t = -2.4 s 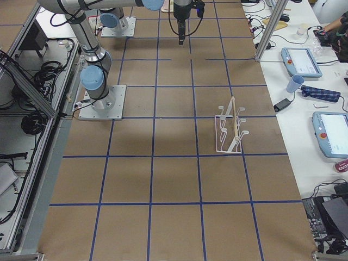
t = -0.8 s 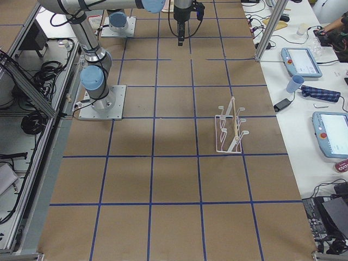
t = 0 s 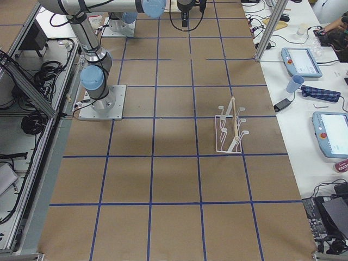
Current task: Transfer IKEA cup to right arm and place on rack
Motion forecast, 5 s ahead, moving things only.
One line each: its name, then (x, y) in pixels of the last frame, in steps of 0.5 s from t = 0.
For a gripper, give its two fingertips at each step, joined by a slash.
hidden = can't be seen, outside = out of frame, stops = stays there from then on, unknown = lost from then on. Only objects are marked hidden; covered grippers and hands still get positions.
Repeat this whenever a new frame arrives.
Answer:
robot's right gripper: (186, 9)/(185, 25) (190, 3)/(188, 21) outside/(189, 12) outside/(188, 14) outside/(189, 10) outside/(189, 4) outside outside outside outside/(193, 3) outside/(194, 6)

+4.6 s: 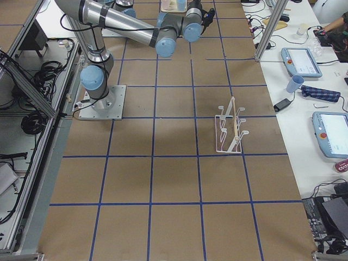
robot's left gripper: outside outside outside outside outside outside outside outside (193, 1)/outside outside outside
robot's right gripper: outside/(193, 4) outside/(194, 6) outside/(193, 7) outside/(191, 4) outside/(190, 1) outside outside outside outside outside outside

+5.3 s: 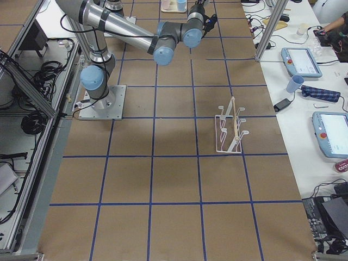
pale grey IKEA cup: hidden hidden hidden (206, 63) (210, 78) (213, 92) (216, 98) (219, 103) (220, 106) (221, 109) (222, 111)
robot's left gripper: outside outside/(192, 0) outside outside stops
robot's right gripper: outside/(199, 7) (207, 15)/(203, 25) (205, 38)/(201, 48) (200, 58)/(199, 67) (206, 71)/(207, 79) (210, 85)/(212, 93) (213, 90)/(215, 99) (216, 94)/(218, 103) (217, 97)/(219, 106) (216, 103)/(218, 109) (217, 107)/(218, 109)

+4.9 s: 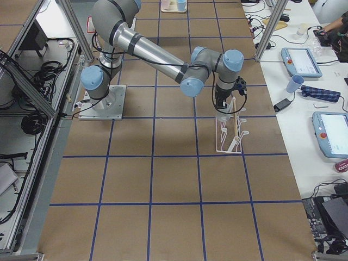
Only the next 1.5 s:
robot's right gripper: (217, 107)/(218, 109) (216, 101)/(218, 108) (211, 75)/(212, 89) (201, 49)/(202, 61)

